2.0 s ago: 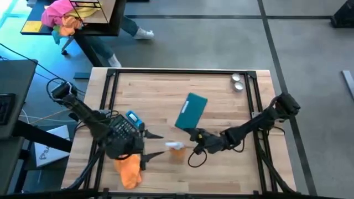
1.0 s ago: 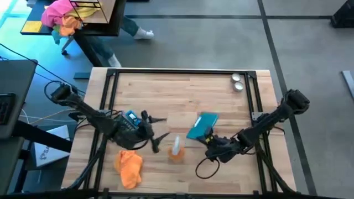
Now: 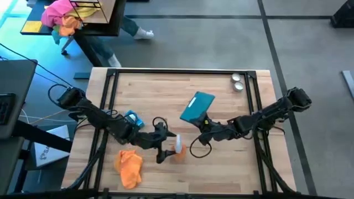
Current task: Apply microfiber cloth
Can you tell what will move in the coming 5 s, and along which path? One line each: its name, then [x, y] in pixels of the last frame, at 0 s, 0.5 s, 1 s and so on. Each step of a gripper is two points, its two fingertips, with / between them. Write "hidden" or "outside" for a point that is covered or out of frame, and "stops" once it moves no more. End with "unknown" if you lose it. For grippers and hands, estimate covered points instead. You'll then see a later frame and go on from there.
teal smartphone: [197, 108] [193, 107] [181, 103] [181, 102] [181, 102] [183, 108] [190, 109] [205, 106] [211, 108] [209, 113] [199, 110]
orange spray bottle: [179, 150] [179, 146] [179, 146] [179, 146] [179, 145] [177, 144] [176, 143] stops
left gripper: [177, 135]/[176, 153] [174, 130]/[176, 148] [178, 132]/[180, 150] [181, 129]/[183, 149] [180, 137]/[179, 149] [176, 134]/[175, 148] [176, 130]/[177, 145] [174, 128]/[177, 143] [157, 142]/[159, 156] [137, 163]/[135, 171] [135, 165]/[132, 170]
right gripper: [191, 119]/[192, 122] [188, 119]/[188, 122] [180, 119]/[181, 122] [180, 118]/[180, 121] [180, 119]/[181, 122] [180, 124]/[181, 127] [184, 123]/[185, 125] [197, 115]/[197, 118] [203, 115]/[203, 118] [202, 114]/[202, 117] [196, 106]/[196, 110]

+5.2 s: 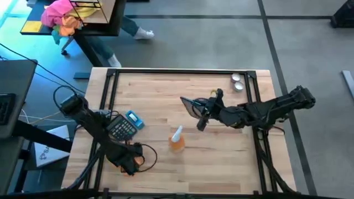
teal smartphone: [194, 108] [184, 108] [172, 104] [171, 103] [175, 94] [176, 93] [174, 97] [166, 105] [167, 101] [166, 103] [165, 105]
orange microfiber cloth: [131, 163] [145, 118] [148, 100] [163, 103] [168, 104] [168, 106] [167, 108] [172, 117] [166, 110] [164, 109] [159, 107]
left gripper: [135, 165]/[133, 167] [136, 114]/[138, 116] [136, 100]/[139, 103] [157, 100]/[159, 103] [165, 103]/[166, 106] [164, 104]/[165, 107] [162, 105]/[163, 108] [167, 112]/[167, 116] [162, 107]/[163, 110] [158, 104]/[159, 108] [152, 102]/[154, 105]
right gripper: [193, 102]/[192, 106] [184, 100]/[183, 103] [173, 95]/[171, 98] [171, 94]/[169, 97] [179, 87]/[177, 90] [180, 86]/[179, 89] [177, 88]/[176, 91] [167, 96]/[165, 99] [168, 93]/[167, 97] [167, 96]/[165, 99] [165, 98]/[164, 102]

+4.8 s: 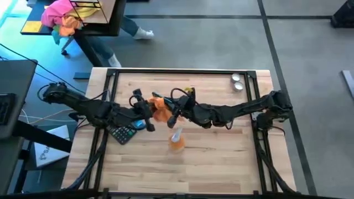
teal smartphone: [165, 104] [165, 105] [170, 93] [170, 95] [169, 99] [170, 101] [172, 101] [172, 107] [175, 112] [190, 112] [201, 116]
orange microfiber cloth: [163, 110] [155, 103] [163, 103] [174, 113] [183, 122] [180, 120] [175, 117] [168, 118] [150, 121] [155, 131] [169, 140]
left gripper: [156, 105]/[157, 108] [149, 98]/[150, 101] [161, 102]/[163, 105] [170, 110]/[172, 113] [178, 117]/[179, 120] [176, 116]/[177, 119] [170, 113]/[171, 116] [163, 113]/[163, 117] [146, 113]/[146, 117] [152, 124]/[152, 128] [170, 132]/[169, 136]
right gripper: [165, 98]/[164, 101] [165, 99]/[164, 102] [172, 85]/[170, 88] [171, 86]/[169, 89] [169, 88]/[167, 92] [171, 91]/[169, 94] [175, 94]/[173, 97] [174, 104]/[173, 107] [171, 118]/[171, 121] [183, 117]/[183, 120] [198, 115]/[198, 119]

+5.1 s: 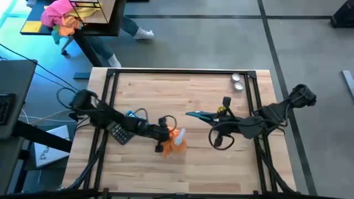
teal smartphone: [204, 117] [209, 109] [209, 107] [208, 103] [205, 100] [203, 103] [202, 106] [204, 113] [209, 125] [198, 126] [187, 126]
orange microfiber cloth: [172, 142] [190, 148] [185, 134] [186, 119] [196, 107] [207, 102] [207, 99] [198, 103] [186, 113] [181, 115] [175, 116]
orange spray bottle: [179, 142] [200, 162] [201, 162] [201, 162] [201, 162] [201, 162] [201, 162] [201, 162] [201, 162] [202, 166] [202, 169]
left gripper: [174, 134]/[173, 137] [195, 139]/[194, 143] [188, 125]/[187, 129] [188, 110]/[188, 113] [199, 98]/[198, 101] [208, 93]/[207, 96] [210, 91]/[209, 95] [203, 98]/[202, 101] [190, 111]/[188, 113] [182, 112]/[180, 114] [174, 112]/[172, 115]
right gripper: [201, 115]/[201, 118] [208, 106]/[207, 109] [208, 103]/[207, 106] [206, 99]/[205, 102] [202, 96]/[201, 100] [200, 99]/[199, 103] [199, 103]/[199, 106] [201, 110]/[201, 114] [206, 122]/[205, 125] [194, 127]/[194, 130] [182, 132]/[183, 135]

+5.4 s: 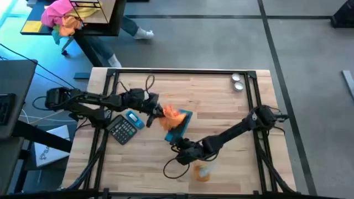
teal smartphone: [179, 127] [175, 129] [165, 128] [161, 131] [166, 129] [168, 127] [169, 124] [170, 122] [169, 126] [168, 130] [167, 134]
orange microfiber cloth: [171, 118] [174, 124] [174, 124] [167, 113] [165, 120] [164, 130] [162, 138] [160, 144] [154, 143] [156, 140] [163, 128]
left gripper: [167, 113]/[165, 116] [173, 122]/[171, 125] [175, 121]/[174, 124] [169, 110]/[167, 113] [166, 119]/[165, 122] [165, 126]/[163, 129] [163, 131]/[162, 134] [163, 134]/[161, 137] [158, 133]/[157, 136] [158, 131]/[157, 134] [164, 121]/[163, 124]
right gripper: [173, 137]/[174, 139] [169, 138]/[170, 140] [163, 137]/[165, 140] [163, 140]/[164, 142] [165, 139]/[166, 141] [165, 137]/[166, 139] [165, 134]/[166, 136] [165, 132]/[166, 134] [165, 135]/[166, 138] [165, 140]/[166, 142] [165, 143]/[166, 145]

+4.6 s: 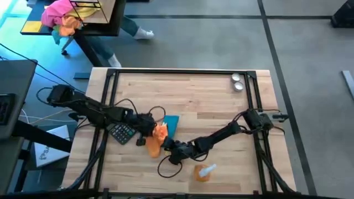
teal smartphone: [168, 130] [166, 135] [166, 137] [170, 134] [168, 136] [166, 137] [166, 139] [173, 136] [182, 139] [183, 136] [183, 134]
orange microfiber cloth: [157, 139] [165, 125] [172, 118] [170, 131] [174, 132] [175, 125] [171, 125] [166, 126] [166, 127] [167, 124] [169, 123]
left gripper: [159, 130]/[157, 133] [165, 119]/[164, 122] [171, 114]/[170, 118] [168, 131]/[167, 134] [173, 130]/[172, 134] [175, 121]/[173, 124] [172, 123]/[171, 126] [164, 125]/[164, 129] [163, 123]/[163, 127] [165, 122]/[165, 125] [167, 121]/[167, 124]
right gripper: [165, 140]/[166, 143] [165, 144]/[166, 146] [165, 146]/[166, 148] [165, 144]/[166, 146] [165, 145]/[166, 147] [166, 146]/[167, 149] [166, 148]/[168, 150] [168, 142]/[169, 144] [175, 142]/[176, 144] [176, 137]/[177, 139] [176, 132]/[177, 135]

